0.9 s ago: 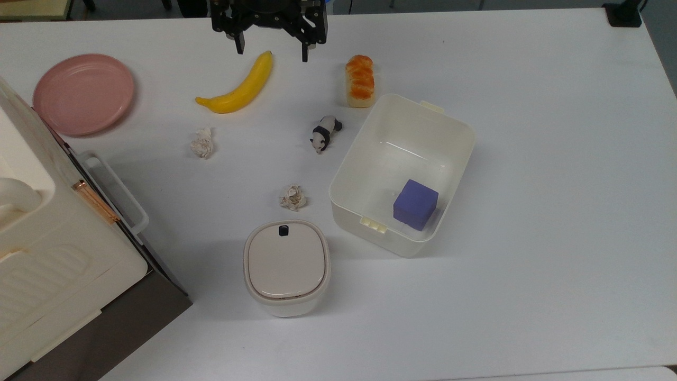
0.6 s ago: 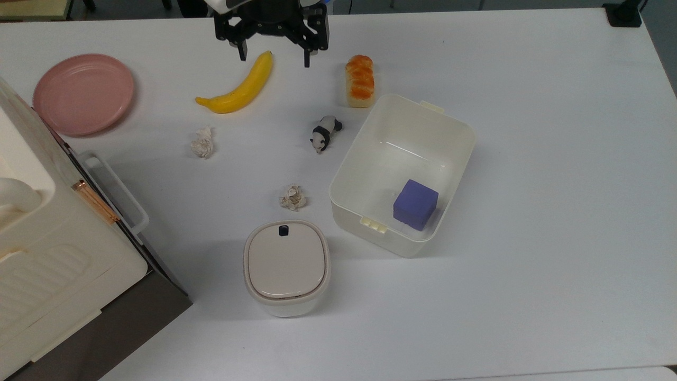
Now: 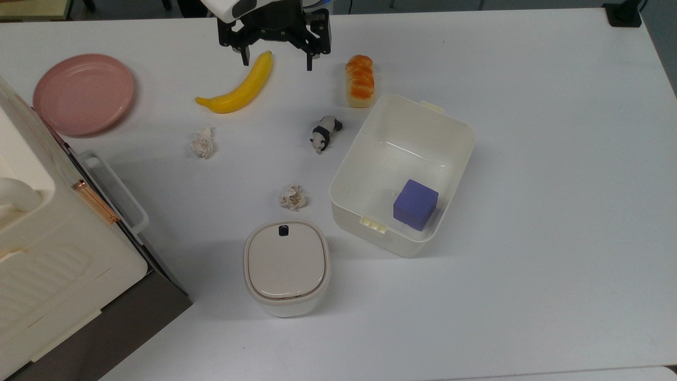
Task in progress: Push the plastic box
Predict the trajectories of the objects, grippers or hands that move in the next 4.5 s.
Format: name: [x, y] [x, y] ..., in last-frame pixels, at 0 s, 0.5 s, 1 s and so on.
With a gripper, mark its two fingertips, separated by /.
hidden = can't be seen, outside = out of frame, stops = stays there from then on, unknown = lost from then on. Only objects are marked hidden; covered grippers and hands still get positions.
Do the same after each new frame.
translucent plastic box: [402, 175] [402, 175] [402, 175] [402, 175] [402, 175] [402, 175] [405, 176] [431, 185] [447, 190] [447, 190]
blue cube: [416, 204] [416, 204] [416, 204] [416, 204] [416, 204] [416, 204] [418, 206] [443, 214] [458, 220] [458, 220]
gripper: [250, 62]/[307, 66] [250, 63]/[307, 65] [244, 67]/[301, 60] [244, 91]/[284, 57] [268, 144]/[298, 109] [300, 168]/[322, 131] [335, 171]/[353, 134] [358, 184]/[376, 148] [374, 186]/[393, 151] [306, 134]/[346, 108]

